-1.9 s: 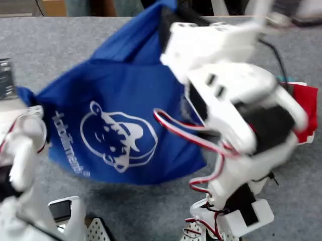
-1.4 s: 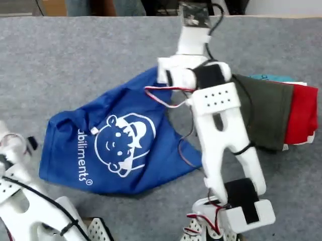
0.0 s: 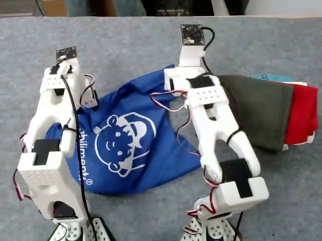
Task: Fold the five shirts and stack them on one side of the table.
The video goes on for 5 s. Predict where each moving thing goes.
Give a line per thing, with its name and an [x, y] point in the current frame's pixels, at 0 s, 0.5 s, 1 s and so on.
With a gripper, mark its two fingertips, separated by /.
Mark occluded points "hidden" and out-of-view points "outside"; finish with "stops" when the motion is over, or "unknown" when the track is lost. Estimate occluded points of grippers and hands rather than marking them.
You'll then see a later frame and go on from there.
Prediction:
blue T-shirt: [121, 137] [121, 137] [121, 137] [123, 127] [132, 92] [164, 97] [123, 103] [105, 87] [114, 99] [115, 103] [114, 104]
left gripper: [95, 103]/[78, 109] [90, 110]/[79, 113] [85, 115]/[78, 116] [68, 104]/[63, 105] [30, 68]/[24, 71] [4, 125]/[3, 128] [13, 83]/[9, 85] [25, 58]/[20, 60] [48, 101]/[42, 103] [50, 118]/[45, 120] [47, 125]/[42, 127]
right gripper: [174, 72]/[179, 72] [174, 72]/[179, 72] [174, 72]/[179, 72] [179, 53]/[185, 52] [201, 7]/[209, 7] [288, 18]/[300, 14] [187, 7]/[195, 4] [149, 5]/[156, 3] [155, 52]/[161, 51] [165, 84]/[172, 84] [176, 109]/[183, 109]

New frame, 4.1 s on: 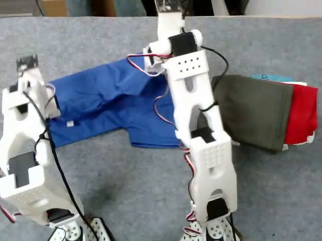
blue T-shirt: [117, 103] [115, 103] [114, 104] [113, 105] stops
left gripper: [53, 113]/[47, 115] [50, 120]/[44, 122] [47, 127]/[41, 129] [46, 119]/[38, 122] [45, 107]/[34, 113] [44, 95]/[31, 103] [45, 85]/[30, 93] [45, 75]/[30, 82] [40, 77]/[27, 84] [52, 122]/[41, 128] [53, 138]/[44, 142]
right gripper: [157, 64]/[163, 63] [167, 89]/[174, 89] [178, 114]/[185, 114] [174, 108]/[181, 107] [166, 94]/[174, 92] [158, 79]/[167, 77] [159, 73]/[168, 71] [163, 69]/[173, 66] [168, 86]/[174, 77] [160, 131]/[164, 116] [152, 147]/[155, 132]

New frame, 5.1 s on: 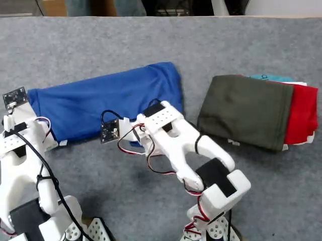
blue T-shirt: [111, 105] [110, 105] [108, 104] [105, 103] [105, 103] [105, 103] [105, 103] [103, 102] [101, 102] stops
right gripper: [151, 148]/[153, 133] [150, 141]/[152, 131] [146, 129]/[148, 123] [135, 100]/[138, 95] [134, 97]/[138, 90] [138, 94]/[144, 83] [134, 125]/[143, 114] [140, 119]/[149, 108] [147, 102]/[156, 93] [155, 86]/[164, 78] [149, 82]/[159, 73]

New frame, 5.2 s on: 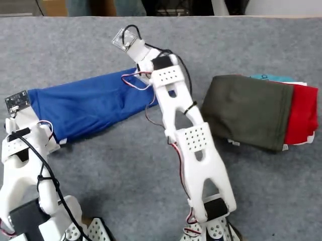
blue T-shirt: [99, 101] [98, 101] [98, 101] [98, 101] [88, 104] [38, 118] [25, 115] [43, 112] [57, 111] [59, 109] [61, 110]
left gripper: [53, 140]/[45, 144] [43, 128]/[26, 138] [41, 124]/[22, 132] [39, 120]/[18, 126] [24, 120]/[18, 124] outside outside [34, 94]/[31, 98] [89, 96]/[83, 98] [80, 82]/[63, 86] outside
right gripper: [147, 80]/[157, 71] [153, 69]/[164, 60] [158, 67]/[168, 58] [162, 65]/[173, 57] [164, 63]/[175, 54] [185, 53]/[196, 44] [193, 52]/[205, 43] [199, 51]/[211, 43] [199, 51]/[211, 43] [186, 54]/[197, 45] [115, 83]/[127, 75]

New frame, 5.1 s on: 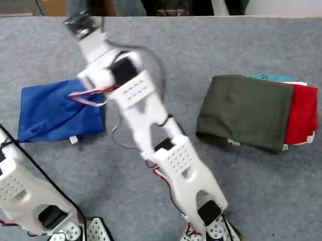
blue T-shirt: [61, 110] [61, 110] [62, 110] [62, 110] [62, 110] [62, 110] [62, 110] [61, 110] [61, 110] [60, 110] [75, 108]
right gripper: [98, 90]/[111, 82] [91, 113]/[103, 104] [97, 120]/[109, 112] [96, 116]/[108, 107] [93, 110]/[106, 101] [102, 132]/[114, 122] [91, 120]/[105, 111] [87, 122]/[102, 111] [84, 122]/[101, 113] [81, 121]/[101, 118] [95, 114]/[111, 113]

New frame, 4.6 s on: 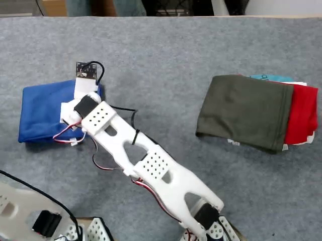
blue T-shirt: [60, 110] [78, 107] [96, 103] [123, 105] [183, 106] [245, 102] [258, 110] [258, 111] stops
left gripper: outside outside outside outside [20, 129]/[12, 133] [26, 126]/[18, 131] [35, 134]/[27, 138] [58, 154]/[51, 156] [84, 171]/[78, 171] [57, 139]/[48, 140] [13, 143]/[5, 146]
right gripper: [80, 120]/[101, 119] [99, 113]/[114, 112] [117, 105]/[127, 104] [143, 104]/[150, 103] [201, 104]/[207, 104] [268, 100]/[274, 102] [289, 108]/[295, 110] outside outside outside [242, 88]/[254, 83]

